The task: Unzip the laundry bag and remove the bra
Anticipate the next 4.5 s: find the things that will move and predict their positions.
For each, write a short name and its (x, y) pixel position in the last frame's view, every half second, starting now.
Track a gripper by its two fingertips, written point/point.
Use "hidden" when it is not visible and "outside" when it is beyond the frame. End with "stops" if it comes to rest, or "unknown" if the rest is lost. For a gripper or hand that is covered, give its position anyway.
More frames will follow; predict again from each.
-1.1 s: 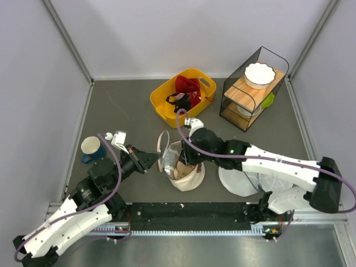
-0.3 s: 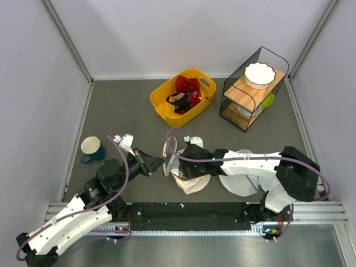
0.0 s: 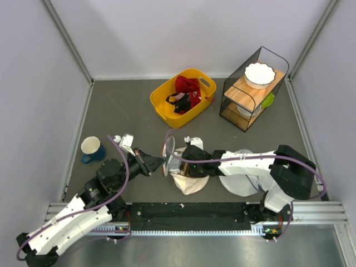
cream laundry bag with silver lining: (186, 169) (188, 169) (189, 169) (190, 170) (190, 171) (188, 173) (187, 174) (190, 173) (192, 176) (183, 175)
beige bra: (188, 172) (191, 166) (182, 150) (179, 117) (179, 93) (172, 100) (172, 106) stops
robot's left gripper: (166, 158)/(166, 158) (167, 158)/(167, 158) (167, 159)/(167, 159) (168, 159)/(168, 159) (168, 160)/(168, 160) (163, 160)/(163, 160) (163, 160)/(163, 160) (170, 159)/(170, 159) (166, 152)/(179, 158) (138, 153)/(155, 153)
robot's right gripper: (190, 173)/(191, 173) (188, 155)/(188, 155) (185, 131)/(185, 131) (181, 86)/(181, 86) (177, 70)/(177, 70) (169, 87)/(169, 87) (161, 98)/(176, 95) (190, 100)/(209, 96) (225, 129)/(246, 128) (227, 138)/(249, 138)

